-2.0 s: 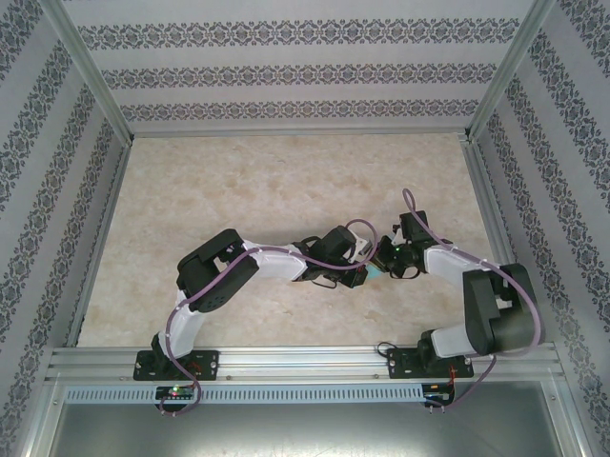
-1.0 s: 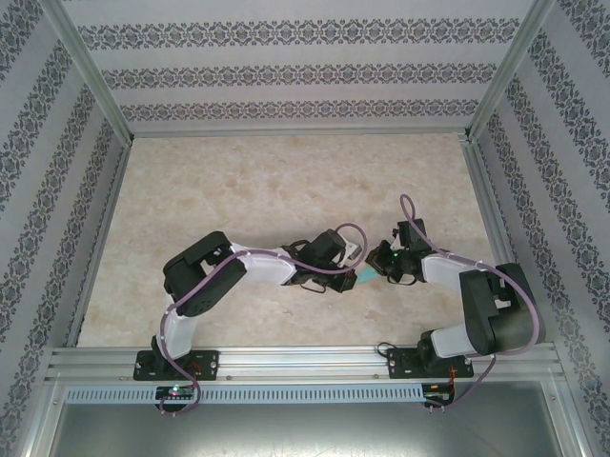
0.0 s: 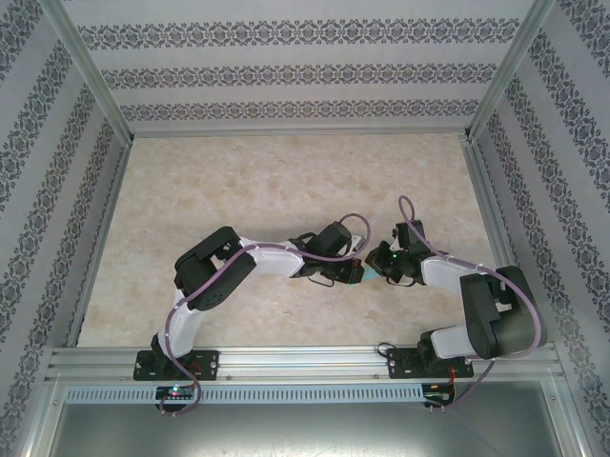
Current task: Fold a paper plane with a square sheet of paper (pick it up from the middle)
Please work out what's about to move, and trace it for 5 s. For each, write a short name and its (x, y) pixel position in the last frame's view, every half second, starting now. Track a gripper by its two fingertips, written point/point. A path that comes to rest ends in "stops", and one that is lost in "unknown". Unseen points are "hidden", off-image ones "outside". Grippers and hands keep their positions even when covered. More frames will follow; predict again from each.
light blue folded paper plane: (364, 276) (363, 276) (362, 277) (360, 279) (356, 281) (351, 284) (346, 287) (346, 287) (344, 287) (341, 282) (339, 278)
robot's left gripper: (361, 277)/(362, 277) (359, 279)/(359, 279) (347, 285)/(347, 285) (337, 292)/(337, 292) (328, 297)/(329, 297) (321, 303)/(322, 303) (321, 292)/(330, 298) (322, 287)/(334, 297) (321, 284)/(327, 290) (325, 289)/(326, 290) (321, 282)/(322, 282)
robot's right gripper: (366, 263)/(366, 263) (367, 262)/(367, 262) (361, 265)/(361, 265) (364, 260)/(364, 260) (367, 257)/(367, 257) (370, 253)/(370, 253) (372, 244)/(376, 248) (373, 251)/(380, 257) (373, 252)/(381, 259) (370, 255)/(379, 263) (354, 266)/(365, 278)

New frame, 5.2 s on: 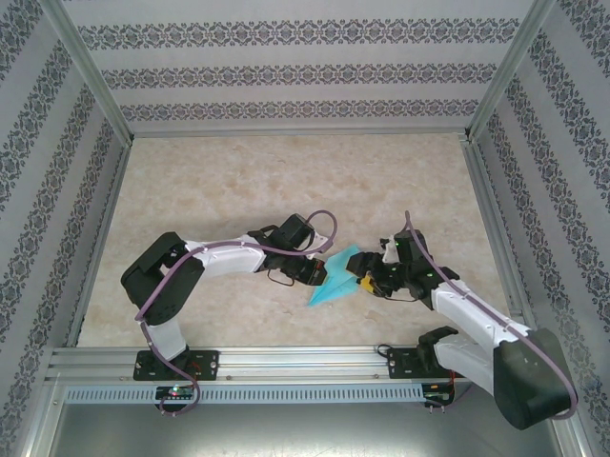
light blue folded paper plane: (337, 276) (335, 277) (335, 273) (337, 271) (340, 269) (340, 269) (340, 268) (340, 268) (337, 260) (329, 253) (313, 259)
robot's left gripper: (324, 280)/(325, 280) (323, 282)/(324, 282) (323, 280)/(323, 280) (323, 278)/(323, 278) (324, 277)/(325, 277) (325, 277)/(326, 277) (327, 277)/(327, 277) (328, 277)/(328, 277) (326, 278)/(328, 278) (308, 265)/(321, 267) (265, 269)/(282, 269)
robot's right gripper: (345, 269)/(357, 281) (334, 271)/(346, 284) (328, 272)/(340, 286) (336, 271)/(347, 285) (332, 279)/(344, 293) (329, 274)/(339, 288) (329, 276)/(336, 286) (334, 281)/(337, 285) (334, 279)/(334, 279) (333, 263)/(333, 263) (315, 270)/(315, 270)

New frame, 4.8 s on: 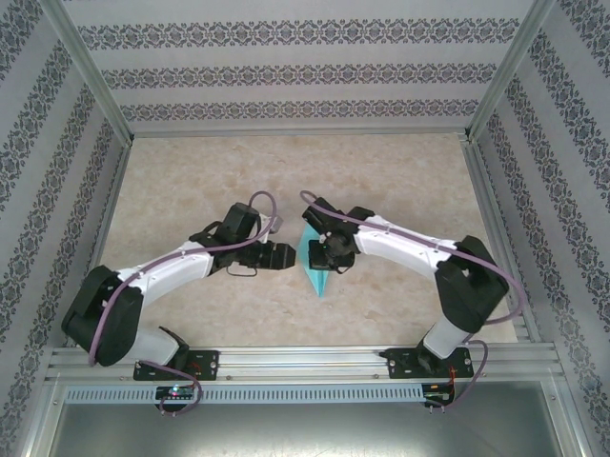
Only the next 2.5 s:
light blue folded paper plane: (316, 256) (307, 264) stops
robot's left gripper: (282, 259)/(296, 260) (259, 275)/(276, 275) (258, 277)/(277, 276) (255, 261)/(275, 262) (195, 225)/(231, 226) (175, 224)/(209, 221)
robot's right gripper: (320, 267)/(320, 267) (313, 272)/(313, 272) (308, 272)/(314, 271) (305, 265)/(318, 264) (344, 235)/(369, 232) (389, 217)/(423, 218)

